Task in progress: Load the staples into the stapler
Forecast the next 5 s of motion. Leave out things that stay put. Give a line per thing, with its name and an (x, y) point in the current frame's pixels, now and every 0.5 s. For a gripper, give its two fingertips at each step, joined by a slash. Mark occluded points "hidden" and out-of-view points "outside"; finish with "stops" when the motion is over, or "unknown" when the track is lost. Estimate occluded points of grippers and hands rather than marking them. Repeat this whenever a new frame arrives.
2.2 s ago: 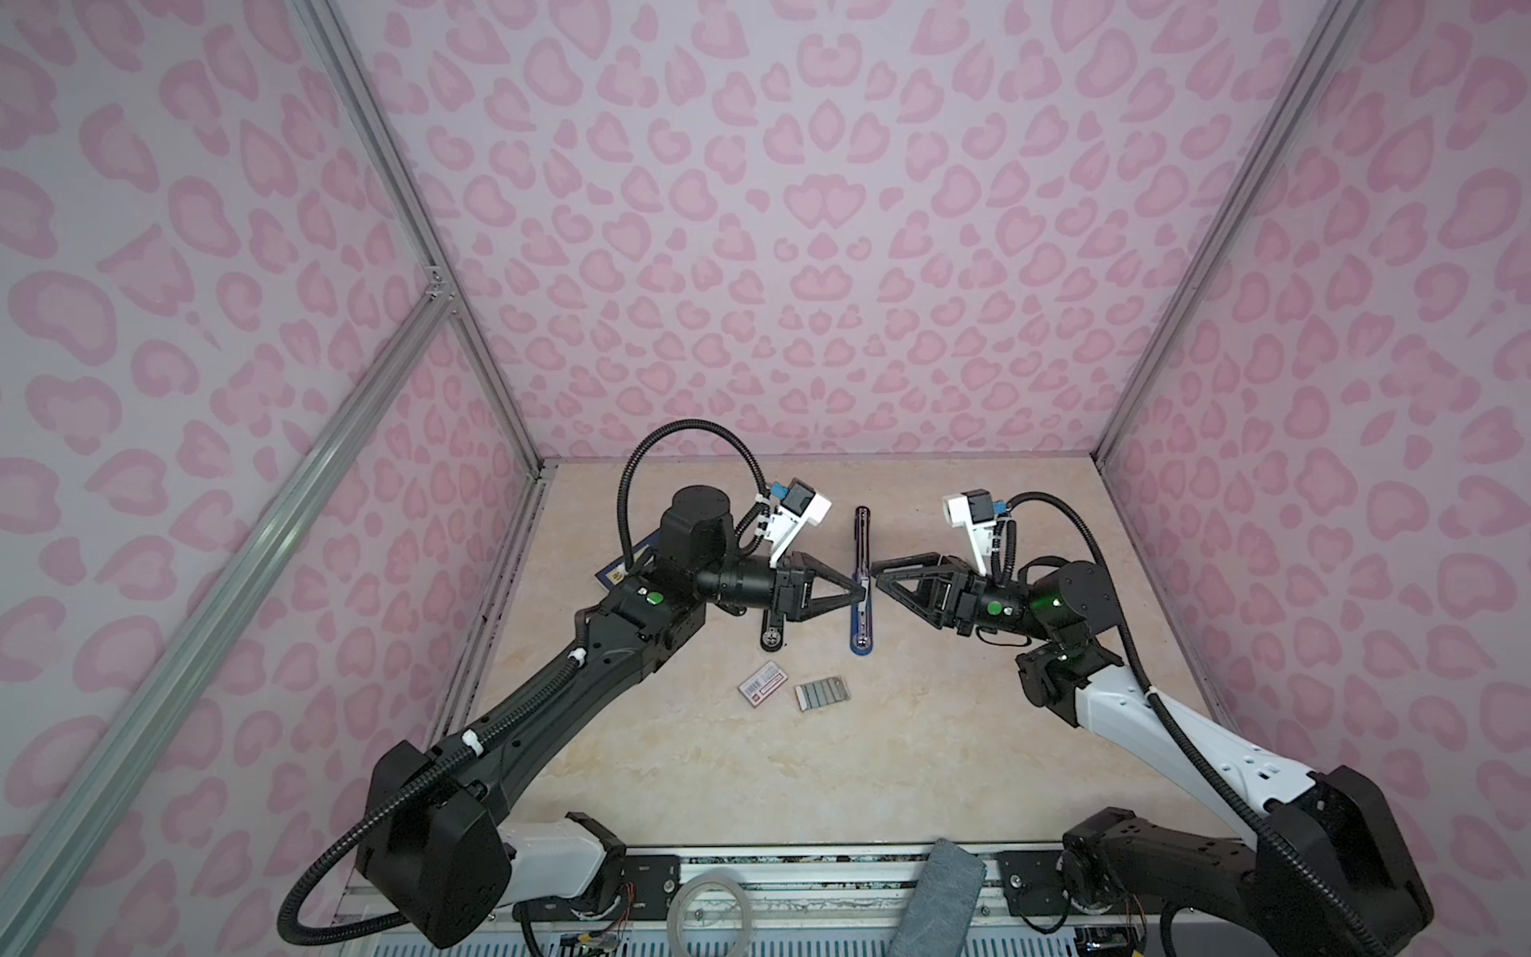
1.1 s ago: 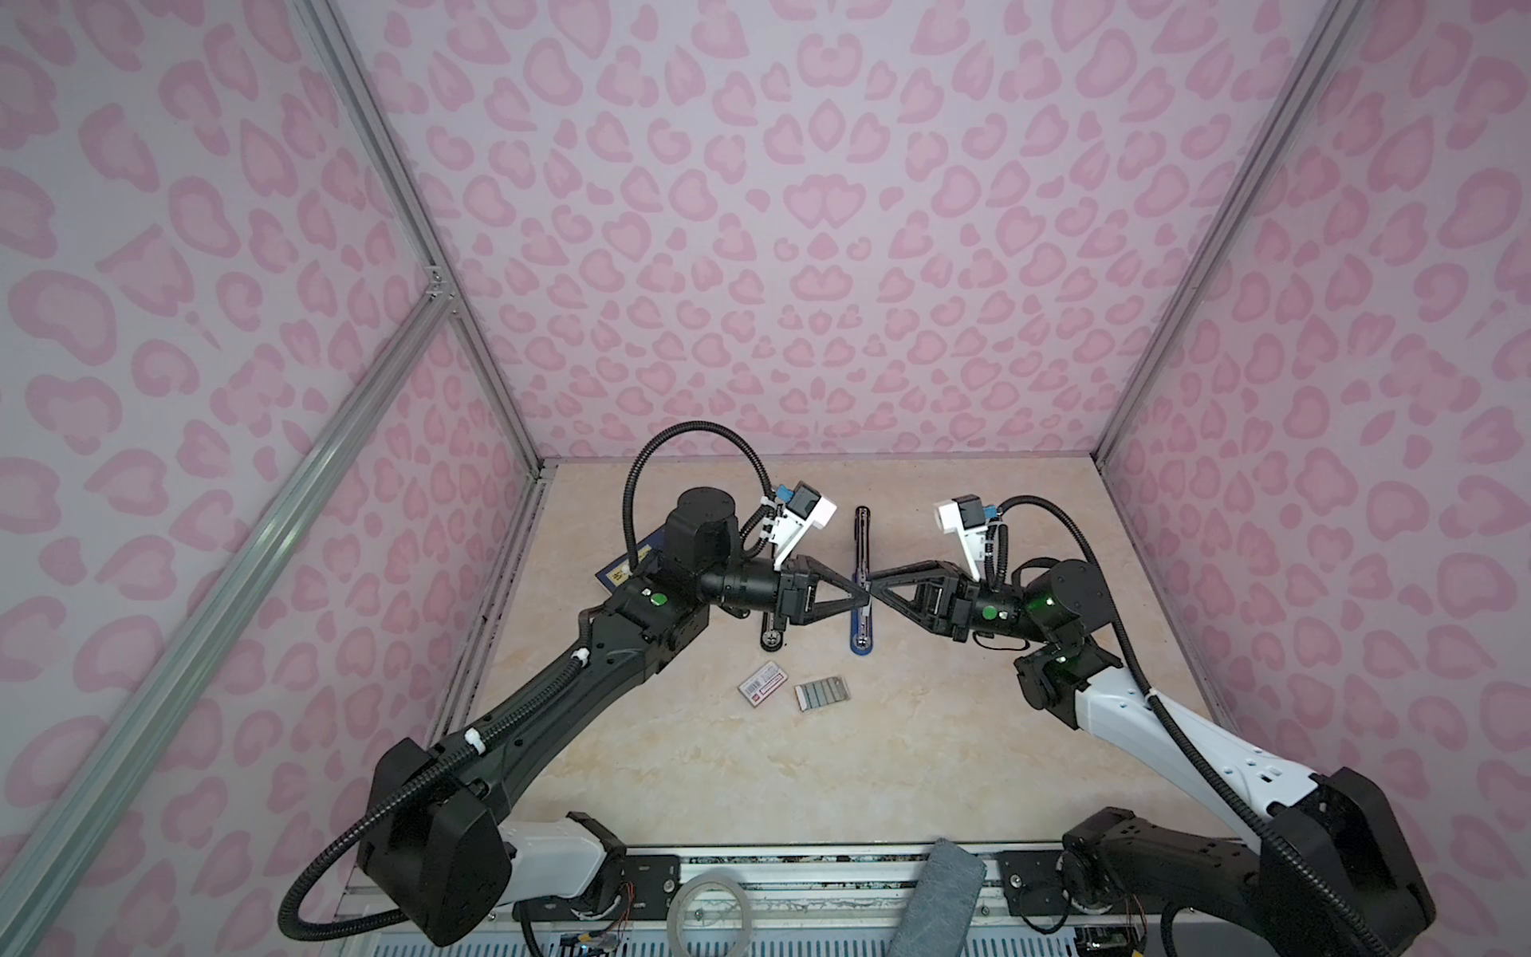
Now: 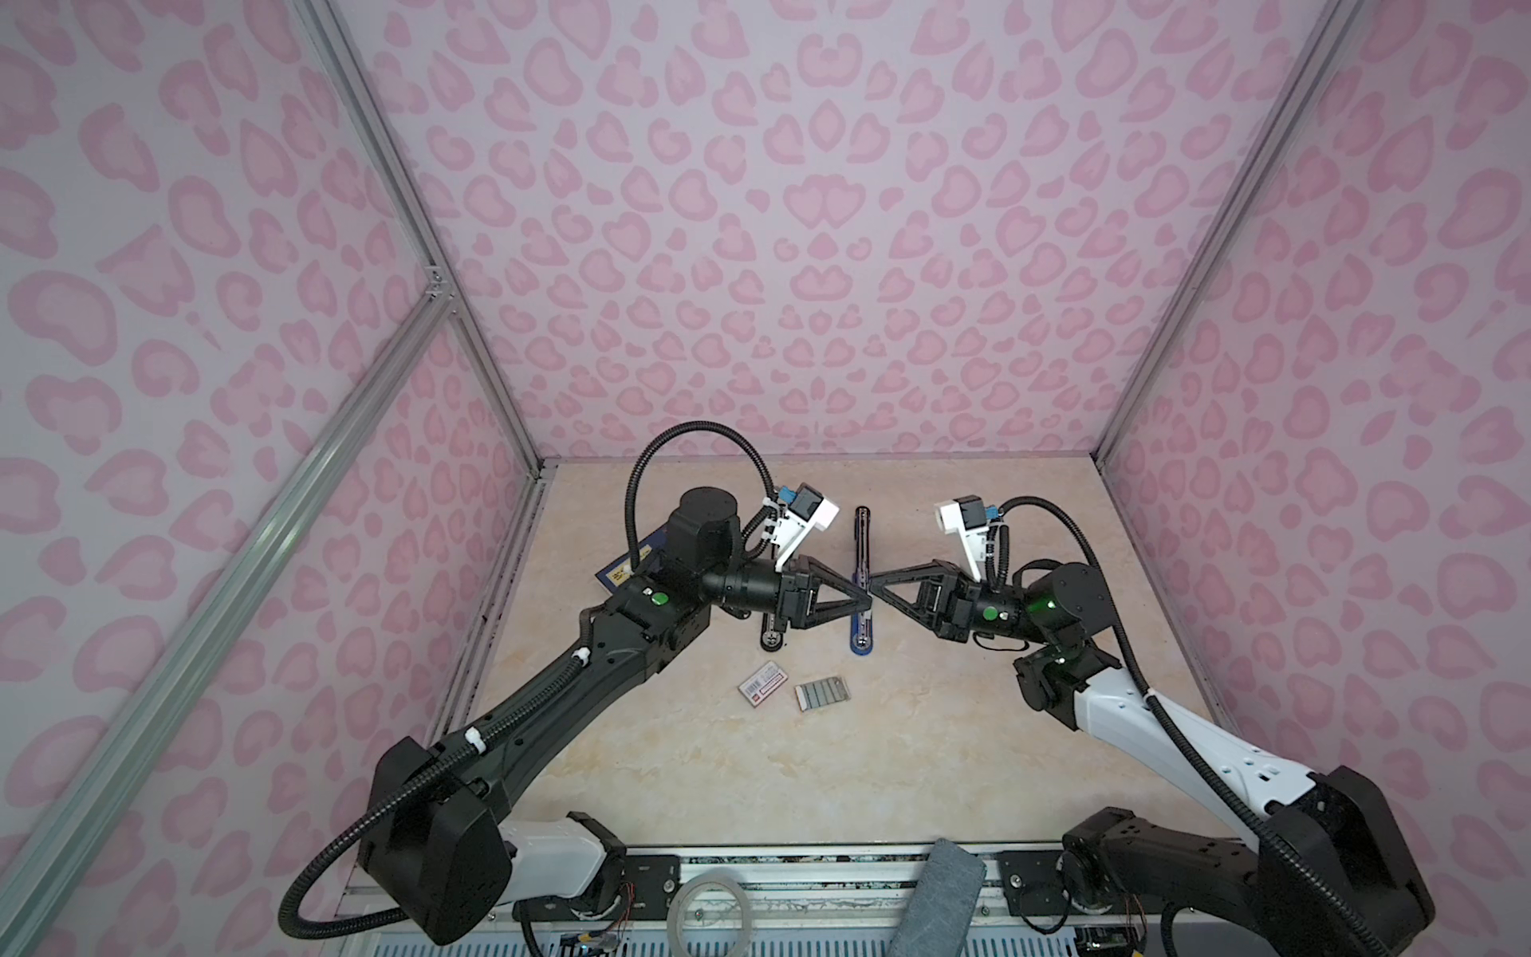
robot's left gripper: (867, 598)/(869, 602) (830, 583)/(838, 590) (774, 622)/(790, 622) (774, 635)/(798, 639) stops

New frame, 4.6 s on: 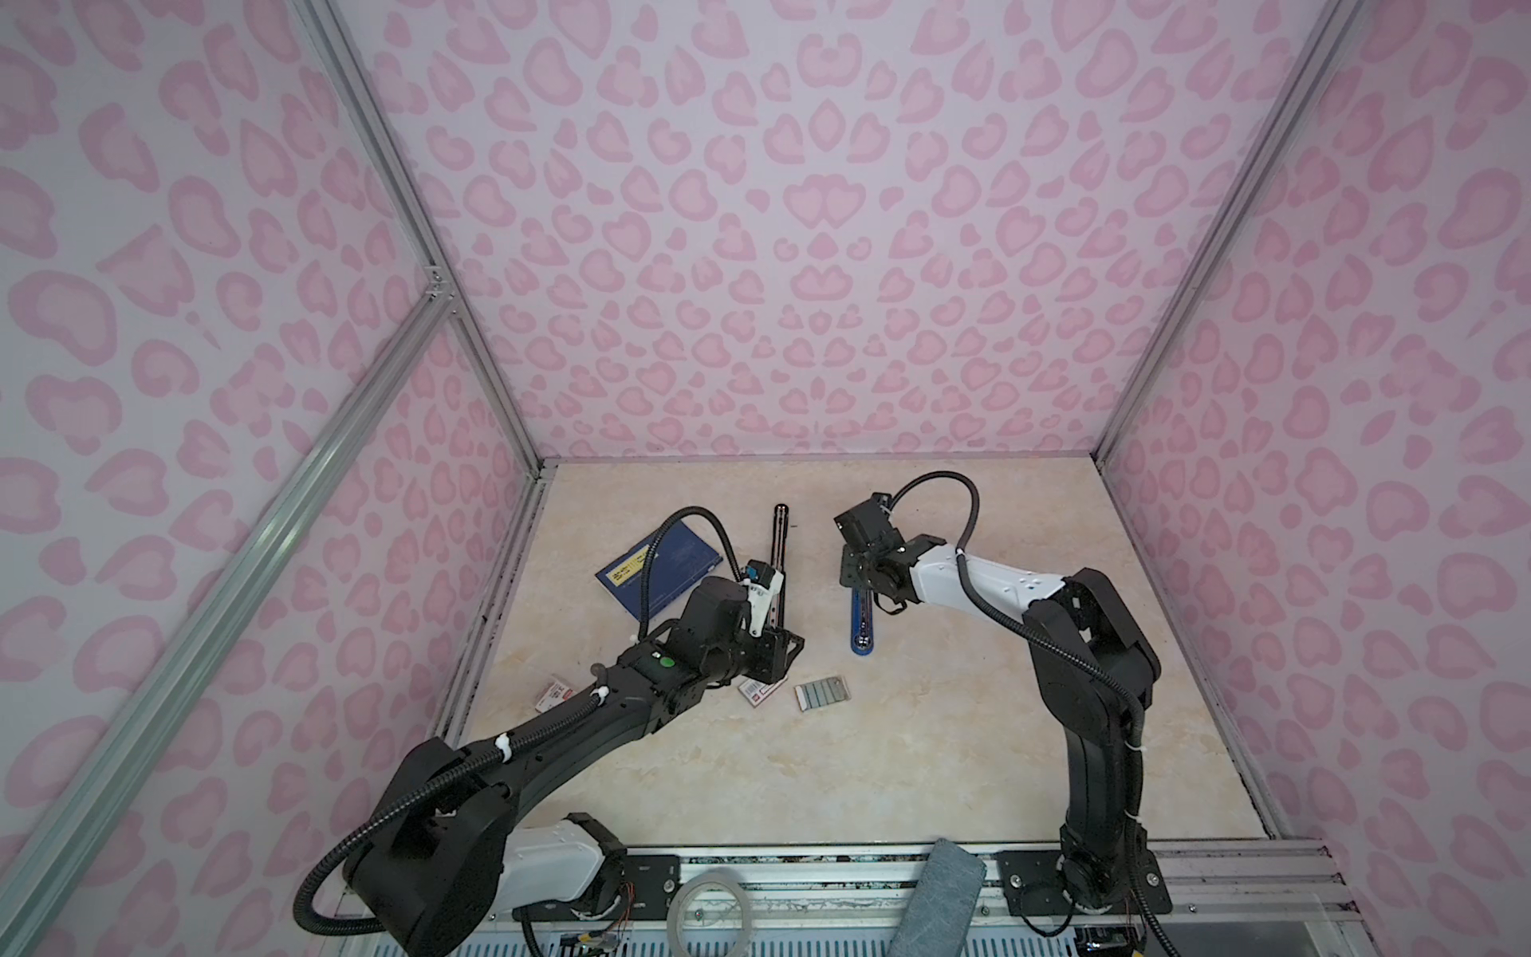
robot's right gripper: (863, 565)/(867, 565) (863, 569)/(867, 569) (862, 565)/(866, 565) (862, 571)/(865, 571) (852, 563)/(869, 564) (840, 559)/(864, 560) (839, 568)/(862, 568) (841, 581)/(862, 580) (844, 587)/(865, 586) stops

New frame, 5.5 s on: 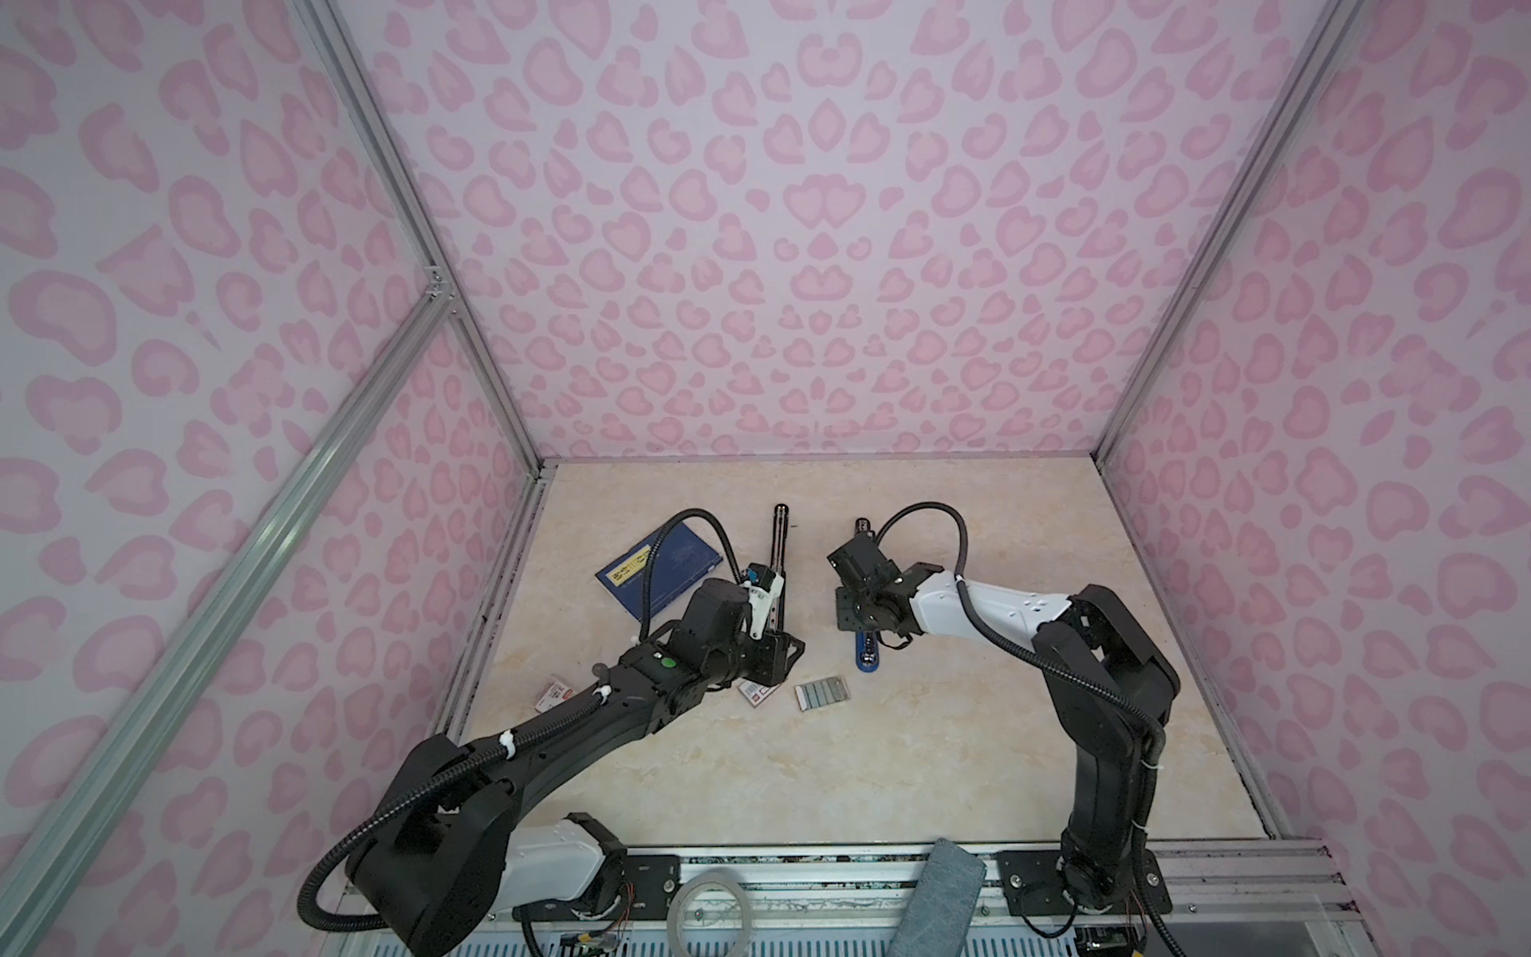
blue stapler: (864, 596) (866, 602) (866, 608) (866, 610) (866, 610) (872, 609) (882, 607) (892, 606) stops
robot's left gripper: (780, 641)/(803, 648) (780, 642)/(804, 649) (779, 634)/(806, 641) (809, 621)/(841, 621) (846, 602)/(878, 601) (879, 582)/(909, 581) (898, 595)/(928, 595) (804, 593)/(836, 591) (789, 593)/(819, 585) (870, 560)/(901, 568) (905, 556)/(934, 570)
robot's right gripper: (849, 610)/(867, 609) (851, 640)/(870, 639) (855, 633)/(878, 633) (932, 645)/(959, 650) (953, 663)/(978, 671) (955, 671)/(979, 678) (918, 678)/(937, 683) (872, 648)/(885, 650) (876, 629)/(897, 633) (956, 618)/(982, 631) (969, 612)/(991, 627)

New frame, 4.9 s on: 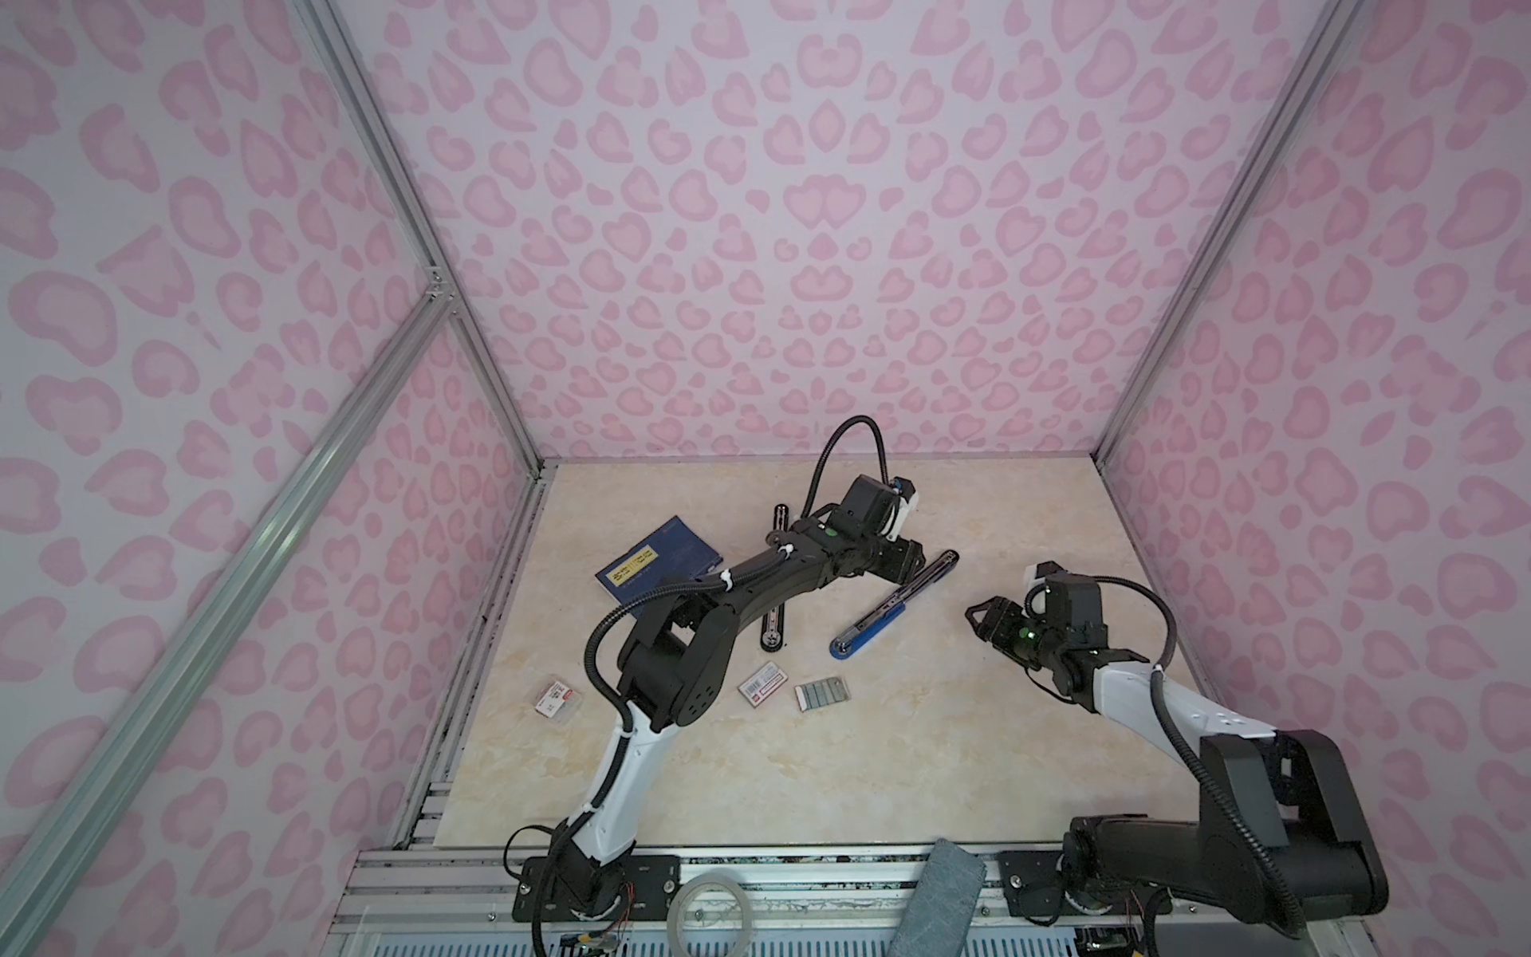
robot's left gripper: (896, 551)/(926, 563) (910, 568)/(934, 582) (918, 575)/(930, 583) (920, 574)/(931, 582) (922, 579)/(933, 587) (925, 581)/(935, 589) (933, 584)/(943, 592) (906, 586)/(926, 601) (824, 628)/(850, 646) (838, 644)/(858, 665) (840, 650)/(857, 667)
robot's right gripper: (968, 612)/(991, 628) (966, 610)/(985, 625) (962, 593)/(981, 608) (957, 580)/(977, 599) (955, 561)/(970, 582) (951, 558)/(961, 577) (951, 552)/(955, 566) stops

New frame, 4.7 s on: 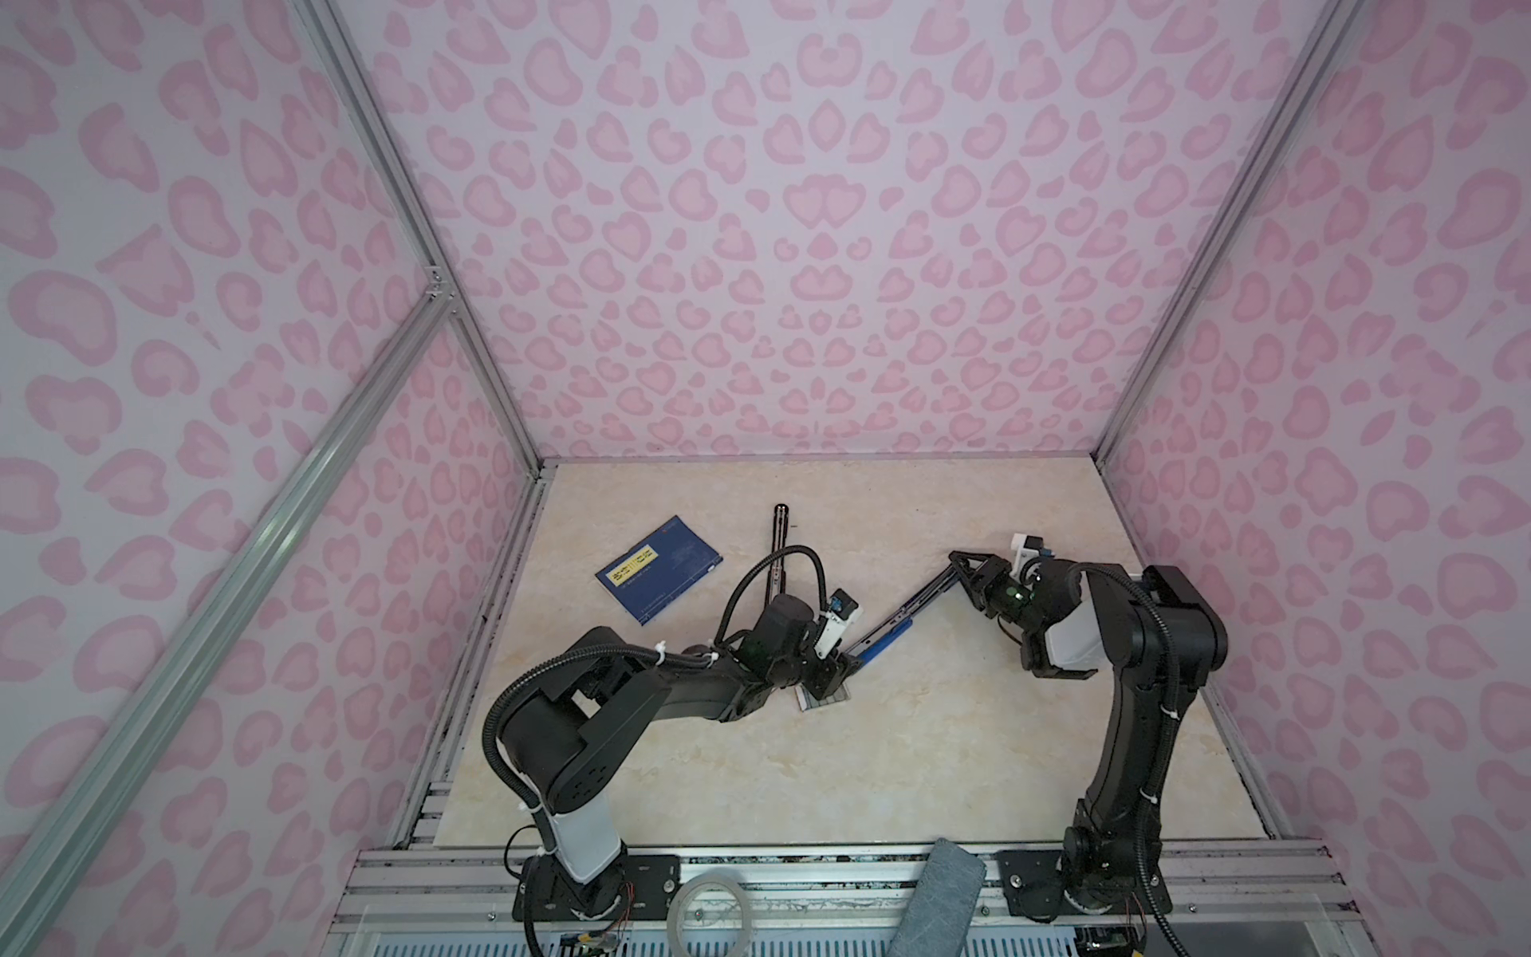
robot's left gripper: (842, 645)/(860, 664) (844, 651)/(857, 664) (851, 651)/(857, 657) (856, 643)/(862, 649) (859, 638)/(865, 644) (859, 638)/(865, 644) (860, 637)/(866, 643) (863, 628)/(870, 634) (867, 620)/(874, 625) stops
robot's right gripper: (952, 554)/(955, 566) (952, 554)/(955, 566) (953, 551)/(956, 561) (954, 536)/(959, 546) (929, 536)/(941, 542) (909, 549)/(927, 550) (897, 560)/(916, 558) (887, 570)/(907, 565) (877, 580)/(899, 573) (871, 586)/(895, 578) (852, 595)/(879, 585)

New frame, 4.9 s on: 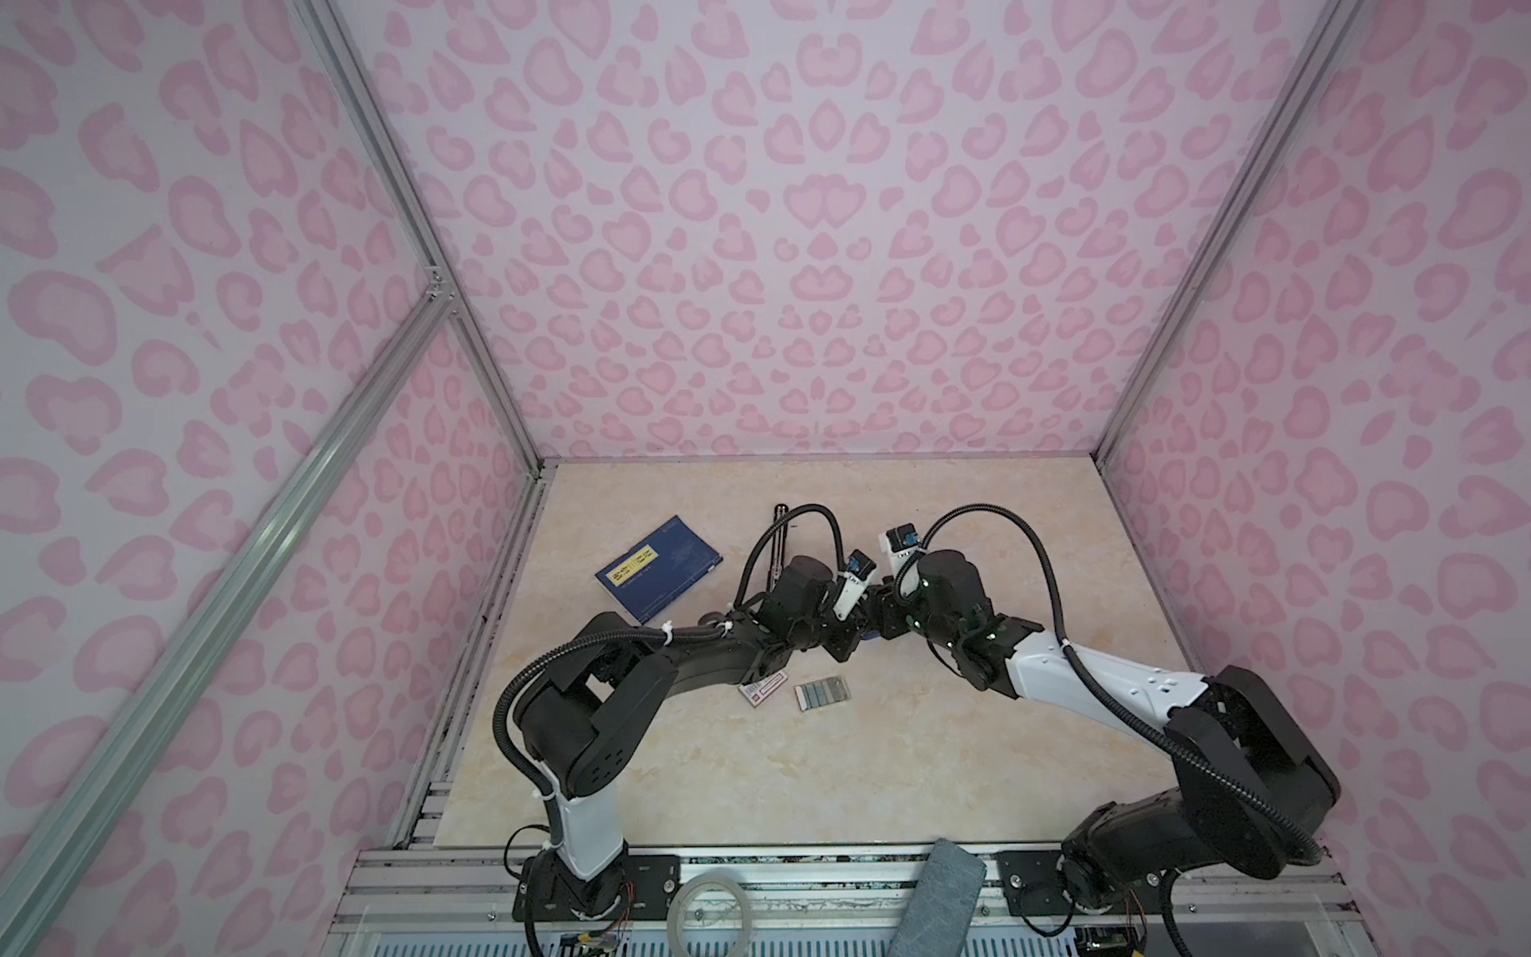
blue stapler: (880, 617) (888, 616) (895, 619) (899, 624) (899, 624) (899, 624) (899, 624) (899, 624) (894, 616) (884, 593) (889, 568)
robot's left gripper: (870, 614)/(876, 620) (867, 617)/(873, 622) (875, 631)/(881, 637) (861, 637)/(876, 649) (840, 609)/(873, 628) (862, 594)/(896, 616) (872, 615)/(897, 637) (877, 629)/(888, 639) (876, 631)/(887, 641) (863, 595)/(876, 602) (876, 569)/(890, 574)
robot's right gripper: (853, 594)/(880, 584) (864, 610)/(890, 602) (922, 631)/(949, 629) (930, 627)/(957, 626) (936, 624)/(965, 623) (935, 653)/(963, 651) (937, 661)/(964, 659) (939, 662)/(967, 661) stops

